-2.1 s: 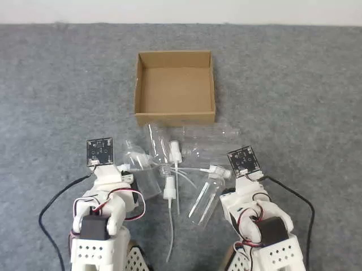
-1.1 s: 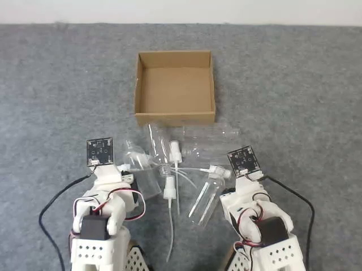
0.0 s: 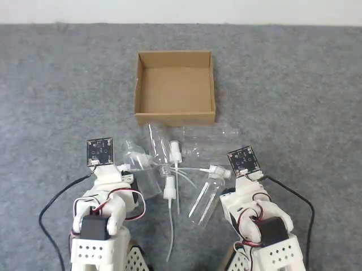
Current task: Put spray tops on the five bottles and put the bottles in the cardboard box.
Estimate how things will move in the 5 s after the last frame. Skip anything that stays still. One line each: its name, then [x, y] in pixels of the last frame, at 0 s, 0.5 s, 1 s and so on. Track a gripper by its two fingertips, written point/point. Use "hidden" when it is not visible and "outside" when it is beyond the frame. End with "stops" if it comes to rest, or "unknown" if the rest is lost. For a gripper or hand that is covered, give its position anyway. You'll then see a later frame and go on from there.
left gripper: [116, 169]/[122, 171] [117, 169]/[123, 171] [111, 164]/[117, 164] [94, 157]/[100, 157] [94, 157]/[100, 157] [94, 157]/[100, 157] [101, 161]/[106, 162] stops
right gripper: [230, 188]/[235, 186] [230, 188]/[235, 186] [230, 188]/[235, 186] [248, 165]/[254, 164] [252, 159]/[259, 158] [228, 162]/[235, 158] [209, 151]/[219, 143] [195, 160]/[207, 141] [196, 167]/[206, 140] [196, 168]/[206, 141] [198, 169]/[208, 143]

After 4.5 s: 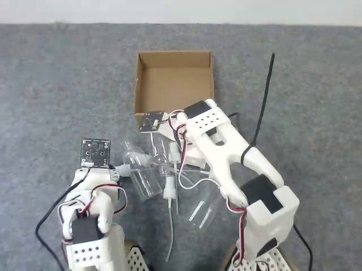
clear plastic bottle: hidden hidden [219, 159] [221, 158] [226, 155] [239, 155] [254, 155] [263, 155] [268, 155] stops
clear plastic bottle: [209, 202] [210, 204] [213, 206] [216, 207] stops
left gripper: [102, 163]/[108, 164] [102, 163]/[108, 164] [102, 163]/[108, 164] [102, 163]/[108, 164] [102, 163]/[108, 164] [97, 161]/[103, 162] [84, 157]/[90, 157] [80, 140]/[86, 140] [118, 142]/[132, 144] [138, 146]/[155, 148] [151, 148]/[170, 151]
right gripper: [196, 168]/[206, 141] [198, 169]/[208, 143] [200, 170]/[210, 145] [201, 167]/[212, 143] [205, 157]/[221, 137] [217, 150]/[240, 135] [234, 145]/[260, 136] [246, 143]/[273, 138] [252, 142]/[279, 139] stops

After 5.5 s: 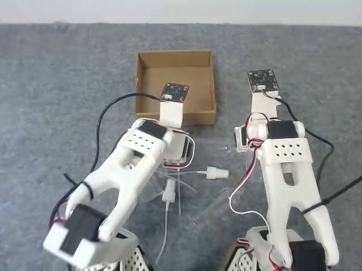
clear plastic bottle: [269, 155] [269, 155] [269, 155] [268, 154] [267, 152] [259, 145] [249, 134] [224, 137] [206, 139] [204, 141] [195, 151]
clear plastic bottle: [140, 176] [133, 184] [120, 192] [109, 197] [102, 200] [100, 201] stops
white spray top with tube: [179, 164] [177, 162] [174, 160] [169, 153] [162, 143] [152, 125] [142, 104] [127, 100] [117, 102] [101, 110] [75, 106]
white spray top with tube: [167, 205] [166, 207] [157, 208] [154, 208] stops
white spray top with tube: [132, 172] [130, 176] [129, 177] [128, 178] stops
white spray top with tube: [152, 168] [145, 169] [142, 170] [139, 172] [136, 175] stops
left gripper: [164, 151]/[184, 155] [170, 150]/[185, 153] [172, 147]/[182, 150] [167, 139]/[177, 142] [157, 128]/[169, 130] [146, 112]/[160, 113] [134, 93]/[151, 93] [117, 89]/[137, 88] [104, 90]/[127, 87] [84, 103]/[111, 99] [59, 103]/[81, 93]
right gripper: [253, 142]/[281, 139] [253, 142]/[281, 139] [253, 142]/[281, 139] [252, 142]/[280, 138] [251, 140]/[278, 137] [242, 135]/[270, 131] [228, 128]/[259, 121] [206, 135]/[236, 124] [189, 139]/[217, 124] [185, 137]/[213, 122] [175, 150]/[201, 133]

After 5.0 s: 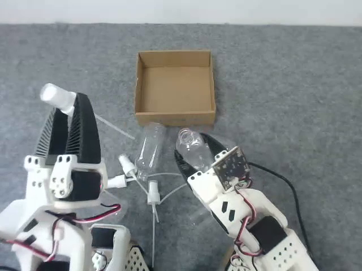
clear plastic bottle: [195, 151] [182, 158] [179, 161] [178, 161] [178, 162] [179, 161] [182, 159] stops
white spray top with tube: [75, 106] [89, 103] [116, 107] [127, 105] [146, 113] [162, 124] [172, 136] [174, 145] stops
left gripper: [59, 103]/[81, 93] [76, 100]/[97, 91] [101, 100]/[123, 95] [113, 99]/[135, 95] [135, 105]/[156, 104] [151, 111]/[171, 115] [160, 119]/[183, 128] [153, 120]/[181, 131] [139, 114]/[154, 117] [144, 114]/[159, 117] [159, 121]/[173, 126]
right gripper: [175, 150]/[201, 133] [163, 158]/[186, 138] [159, 161]/[182, 141] [158, 162]/[181, 142] [158, 163]/[181, 142] [159, 162]/[182, 142] [163, 158]/[187, 139] stops

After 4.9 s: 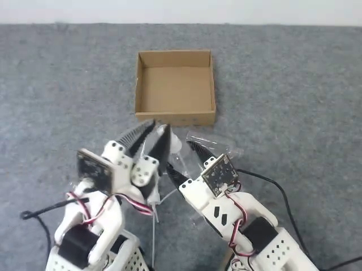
clear plastic bottle: [183, 160] [183, 160] [183, 159] [184, 157] [184, 157] [185, 158] [183, 161] [175, 165] [178, 161] [186, 155] [189, 125]
white spray top with tube: [174, 147] [174, 147] [175, 146] [177, 144] [178, 145] [178, 146] [179, 152] [183, 167] [185, 163] [193, 159] [195, 123]
left gripper: [155, 120]/[169, 124] [154, 122]/[168, 126] [133, 116]/[148, 118] [131, 113]/[145, 116] [133, 116]/[146, 120] [138, 122]/[151, 126] [158, 135]/[168, 143] [162, 140]/[173, 146] [132, 132]/[144, 135] [105, 135]/[119, 137] [102, 136]/[115, 137]
right gripper: [165, 159]/[187, 141] [165, 159]/[187, 141] [165, 157]/[187, 138] [165, 154]/[187, 135] [165, 154]/[188, 135] [165, 156]/[188, 136] [165, 162]/[187, 142] [162, 170]/[182, 150] [166, 165]/[187, 146] [173, 160]/[195, 140] [172, 124]/[202, 108]

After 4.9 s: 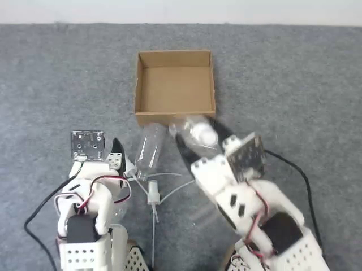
clear plastic bottle: [193, 134] [171, 86] [152, 63] [153, 62] [153, 63] [153, 63] [153, 64] hidden [152, 61] stops
white spray top with tube: [201, 134] [172, 79] [149, 53] [149, 50] [149, 51] [148, 51] [149, 51] hidden [147, 45] stops
right gripper: [177, 134]/[207, 117] [153, 84]/[184, 70] [135, 62]/[165, 52] [137, 60]/[165, 52] [137, 62]/[165, 54] [136, 62]/[164, 55] [137, 62]/[166, 55] [138, 61]/[168, 55] [138, 58]/[169, 53] [139, 62]/[170, 56] [142, 69]/[172, 60]

